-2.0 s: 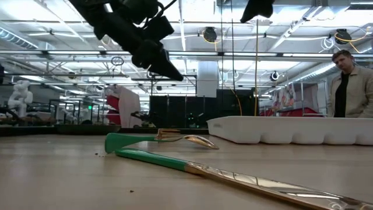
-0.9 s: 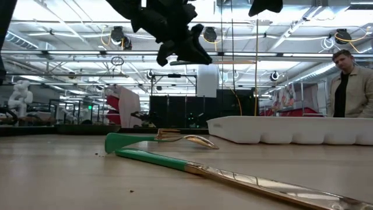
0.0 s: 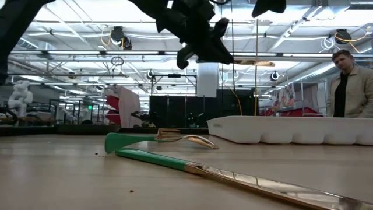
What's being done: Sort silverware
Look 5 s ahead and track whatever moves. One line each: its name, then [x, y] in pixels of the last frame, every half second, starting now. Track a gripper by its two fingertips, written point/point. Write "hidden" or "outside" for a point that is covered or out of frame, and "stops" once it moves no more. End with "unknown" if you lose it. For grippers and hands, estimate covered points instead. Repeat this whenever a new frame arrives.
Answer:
gold knife with green handle: [235, 62] [244, 65] [254, 67] [256, 64] [256, 65] [256, 67] [260, 63] [263, 61] [258, 67] [259, 62] [251, 51]
robot's left gripper: [231, 60]/[229, 61] [238, 63]/[237, 64] [249, 67]/[248, 68] [249, 60]/[248, 60] [250, 63]/[249, 64] [252, 64]/[251, 65] [254, 61]/[253, 62] [259, 56]/[259, 56] [259, 53]/[259, 54] [235, 46]/[234, 46] [214, 1]/[214, 1]
robot's right gripper: [252, 17]/[252, 17] outside outside [297, 18]/[297, 19] [273, 25]/[273, 42] [271, 47]/[272, 64] [267, 53]/[266, 66] [267, 63]/[267, 64] [265, 68]/[265, 68] [264, 64]/[264, 64] [254, 49]/[254, 49]

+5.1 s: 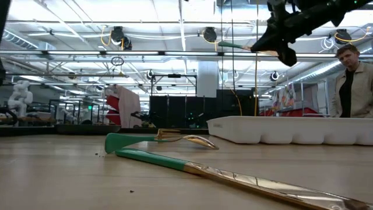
gold knife with green handle: [249, 49] [248, 38] [251, 39] [256, 54] [257, 68] [254, 81] [255, 92] [257, 100] [259, 106] [260, 111] [261, 115]
robot's right gripper: [251, 49]/[251, 49] [247, 39]/[247, 39] [249, 39]/[249, 39] [254, 49]/[254, 49] [252, 65]/[252, 65] [249, 79]/[249, 79] [249, 91]/[249, 91] [255, 102]/[255, 102] [260, 106]/[260, 106] [256, 113]/[256, 113] [258, 117]/[258, 117]

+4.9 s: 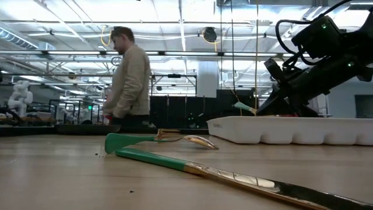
gold knife with green handle: [261, 114] [262, 118] [263, 121] hidden hidden [266, 117] [265, 116] [264, 114] [264, 113] stops
robot's left gripper: outside outside outside outside outside outside [196, 24]/[196, 24] [208, 47]/[209, 46] [208, 44]/[209, 44] [207, 47]/[207, 46] [206, 47]/[206, 47]
robot's right gripper: [257, 116]/[257, 116] [261, 122]/[261, 122] [262, 125]/[262, 125] [260, 122]/[260, 123] [259, 121]/[260, 122] [256, 118]/[256, 119] [258, 121]/[259, 122] [256, 116]/[256, 116] [263, 104]/[263, 104] [272, 113]/[272, 113] [264, 109]/[265, 110]

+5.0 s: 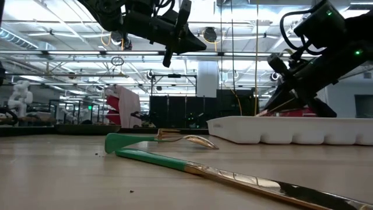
gold fork with green handle: [140, 139] [140, 139] [140, 139] [140, 139] [140, 139] [143, 130] [147, 114] [168, 71] [199, 15] [213, 3] [225, 11]
robot's left gripper: [206, 47]/[206, 47] [207, 48]/[207, 47] [158, 81]/[158, 81] [130, 92]/[140, 86] [153, 116]/[164, 111] [154, 139]/[165, 135] [166, 142]/[166, 142] [195, 67]/[195, 67] outside outside outside
robot's right gripper: [264, 109]/[265, 110] [260, 109]/[265, 114] [248, 53]/[251, 57] [295, 46]/[297, 47] [297, 44]/[299, 46] [297, 44]/[299, 46] [296, 44]/[299, 46] [273, 28]/[275, 32] [250, 1]/[251, 8] outside outside

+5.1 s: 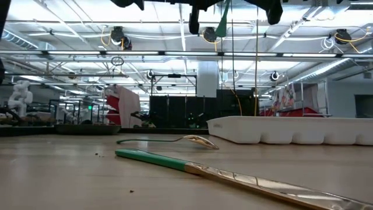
gold fork with green handle: [226, 13] [231, 15] [227, 19] [222, 19] [228, 21] [253, 46] [278, 72] [311, 85] [324, 89] [322, 102] [320, 113]
robot's left gripper: outside outside outside [239, 4]/[239, 2] [239, 2]/outside [226, 28]/[229, 3] [224, 28]/[227, 3] [217, 37]/[220, 14] [201, 35]/[204, 13] [179, 57]/[180, 40] [179, 61]/[179, 46]
robot's right gripper: outside outside outside [235, 2]/[235, 2] outside [254, 34]/[254, 34] [272, 66]/[272, 66] [300, 82]/[300, 82] [327, 93]/[327, 93] [315, 100]/[315, 100] [316, 115]/[316, 115]

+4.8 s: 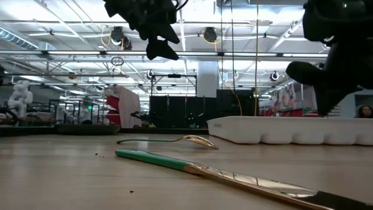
gold fork with green handle: [322, 113] [315, 113] [308, 114] [302, 114] hidden hidden hidden hidden hidden hidden hidden
robot's left gripper: [178, 59]/[178, 43] [185, 70]/[186, 53] [179, 87]/[184, 70] [176, 89]/[182, 73] [175, 89]/[183, 75] [174, 89]/[183, 75] [174, 89]/[183, 76] [174, 88]/[183, 75] outside outside [92, 7]/outside
robot's right gripper: [322, 114]/[322, 114] [311, 116]/[311, 116] [308, 117]/[308, 117] [309, 119]/[309, 119] [316, 127]/[316, 127] [315, 130]/[314, 130] [317, 129]/[302, 123] [311, 111]/[294, 103] [250, 9]/[246, 19] [240, 9]/[236, 29] [239, 27]/[234, 50]

